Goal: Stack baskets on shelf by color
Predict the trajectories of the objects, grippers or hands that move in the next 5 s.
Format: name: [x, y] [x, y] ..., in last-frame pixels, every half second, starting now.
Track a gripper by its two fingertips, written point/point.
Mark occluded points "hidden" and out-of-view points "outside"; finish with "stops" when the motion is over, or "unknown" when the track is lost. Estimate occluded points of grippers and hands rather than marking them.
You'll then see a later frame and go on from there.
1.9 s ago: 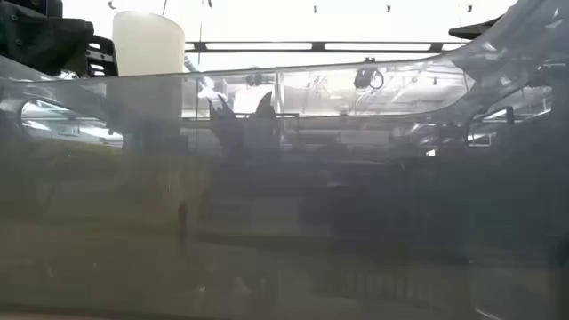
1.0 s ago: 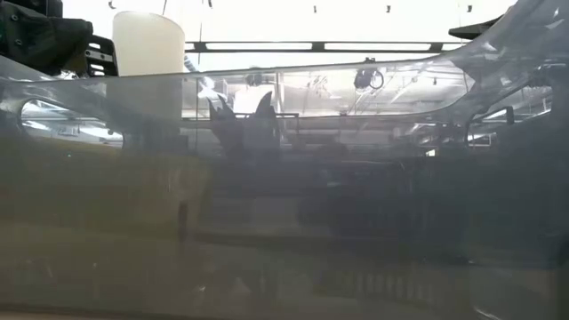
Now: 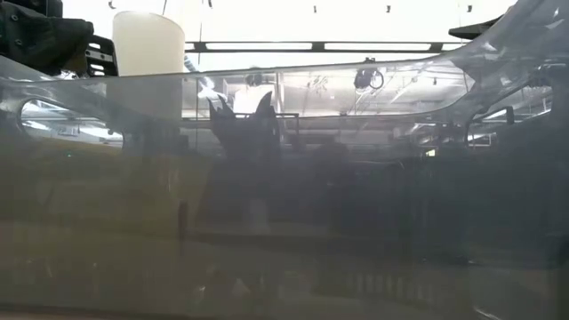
robot's left gripper: [90, 27]/[83, 25] [89, 27]/[83, 25] [89, 27]/[84, 25] [89, 27]/[83, 25] [90, 28]/[83, 25] [98, 25]/[92, 23] outside outside outside [128, 2]/outside [141, 28]/[134, 11]
robot's right gripper: [446, 36]/[438, 56] [446, 36]/[438, 56] [446, 24]/[440, 44] outside/[439, 22] [390, 13]/[384, 35] outside outside outside [317, 28]/[315, 48] [328, 6]/[322, 32] outside

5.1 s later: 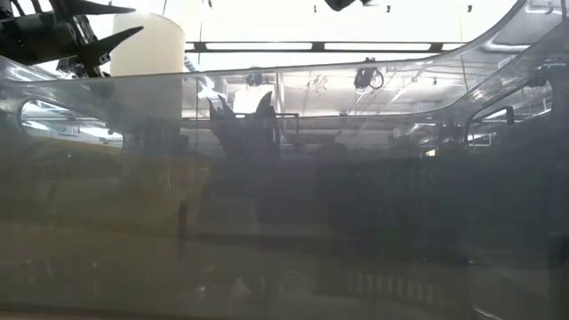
translucent gray bin: [284, 182] [284, 182] [284, 182] [291, 160] [266, 60] [267, 91] [262, 124] [267, 161] [270, 176] stops
robot's left gripper: [142, 28]/[135, 12] [142, 32]/[137, 17] [144, 37]/[138, 22] [143, 36]/[138, 21] [143, 35]/[138, 20] [139, 13]/[134, 2] outside outside outside [148, 0]/outside [148, 0]/outside
robot's right gripper: outside/[371, 7] [542, 20]/[434, 52] [537, 196]/[440, 196] [483, 188]/[475, 187] [412, 35]/[409, 35] [340, 101]/[339, 101] [332, 123]/[331, 123] [346, 146]/[339, 146] [354, 141]/[331, 141] [364, 91]/[344, 97] [510, 56]/[459, 71]

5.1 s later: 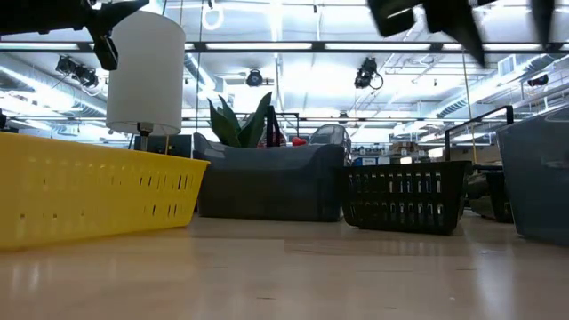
translucent gray bin: [270, 176] [270, 176] [270, 176] [270, 176] [270, 176] [270, 176] [285, 176] [300, 176] stops
translucent gray bin: [269, 187] [269, 187] [269, 187] [269, 187] [269, 187] [269, 187] [285, 188] [300, 189] stops
translucent gray bin: [556, 176] [558, 176] [561, 176] [466, 143] [371, 110] [276, 77] [289, 108] [302, 139] [302, 147] [301, 155] [300, 160]
black slotted basket: [400, 196] [400, 196] [400, 196] [400, 196] [400, 196] [400, 196] [440, 197] [480, 197] stops
robot's left gripper: [148, 1]/outside [149, 4]/outside [150, 6]/outside [150, 11]/[147, 0] [148, 1]/outside [148, 1]/outside [148, 1]/outside [147, 1]/outside [153, 17]/[150, 5] [156, 37]/[153, 18] [157, 42]/[155, 24]
robot's right gripper: [554, 48]/[491, 65] outside/[552, 114] outside/[566, 166] [538, 131]/[532, 132] [327, 49]/[327, 50] [291, 86]/[292, 87] [299, 120]/[299, 120] [310, 129]/[310, 130] [325, 129]/[329, 138] [313, 82]/[311, 101] [327, 78]/[311, 95]

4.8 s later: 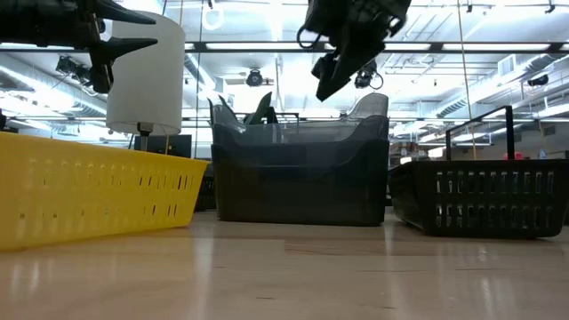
translucent gray bin: [300, 176] [300, 176] [300, 176] [300, 176] [300, 176] [300, 176] [300, 176] [300, 176] [313, 176] stops
translucent gray bin: [300, 189] [300, 189] [300, 189] [300, 189] [300, 189] [300, 189] [300, 189] [300, 189] [313, 189] stops
translucent gray bin: [300, 160] [300, 160] [300, 160] [300, 160] [300, 160] [300, 160] [300, 160] [300, 160] [313, 160] stops
black slotted basket: [480, 197] [480, 197] [480, 197] [480, 197] [480, 197] [480, 197] [480, 197] [480, 197] [493, 198] stops
robot's left gripper: [157, 41]/[155, 22] [156, 37]/[153, 18] [156, 43]/[154, 24] [156, 46]/[154, 27] [156, 46]/[154, 28] [155, 61]/[156, 43] stops
robot's right gripper: [334, 81]/[318, 98] [311, 55]/[294, 74] [334, 87]/[313, 100] [255, 31]/[252, 53] [304, 36]/[287, 58] [311, 71]/[301, 85] [354, 122]/[327, 122] [352, 132]/[328, 130] [368, 138]/[341, 138] [403, 111]/[370, 112] [412, 155]/[378, 151]

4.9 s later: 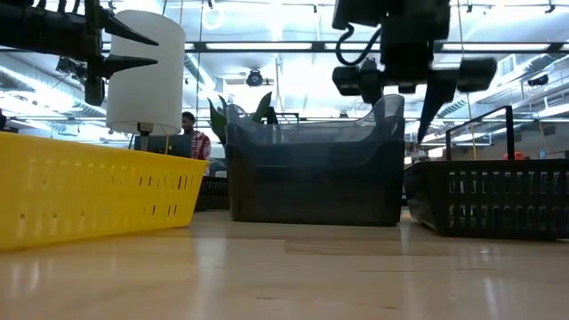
translucent gray bin: [315, 176] [318, 176] [294, 126] [283, 71] [330, 91] [378, 110] [425, 130] [437, 145] [447, 156] stops
translucent gray bin: [315, 189] [318, 189] [293, 141] [280, 85] [328, 103] [377, 121] [425, 140] [437, 154] [447, 166] stops
translucent gray bin: [315, 160] [318, 160] [296, 112] [286, 57] [333, 78] [379, 98] [426, 119] [438, 134] [447, 146] stops
robot's right gripper: [417, 145]/[381, 143] [401, 164]/[391, 163] [376, 130]/[374, 129] [354, 59]/[352, 59] [404, 42]/[402, 43] [441, 88]/[439, 88] [460, 113]/[459, 113] [474, 135]/[473, 135] [485, 143]/[476, 144] [460, 117]/[449, 120] [430, 90]/[422, 96]

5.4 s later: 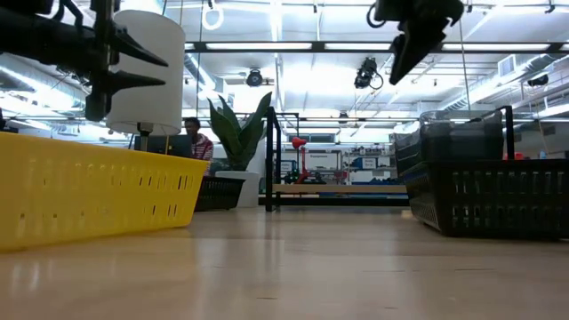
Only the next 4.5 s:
black slotted basket: [197, 193] [197, 193] [197, 193] [197, 193] [197, 193] [197, 193] [196, 193] [216, 194] [244, 195] [244, 195]
yellow slotted basket: [87, 190] [87, 190] [87, 190] [87, 190] [87, 190] [87, 190] [87, 190] [80, 191] [71, 191] [71, 191]
robot's left gripper: [165, 83]/[168, 66] [167, 94]/[172, 78] [161, 107]/[168, 94] [168, 127]/[181, 109] [181, 145]/[193, 136] [185, 182]/[197, 180] [182, 199]/[191, 199] [163, 199]/[164, 197] [199, 185]/[191, 184] [223, 165]/[211, 163]
robot's right gripper: [397, 78]/[390, 85] [380, 69]/[374, 79] [366, 48]/[362, 59] [350, 42]/[343, 57] [334, 18]/[329, 35] [342, 17]/[335, 35] [343, 17]/[337, 33] [346, 19]/[340, 35] [354, 22]/[346, 38] [361, 32]/[351, 50]

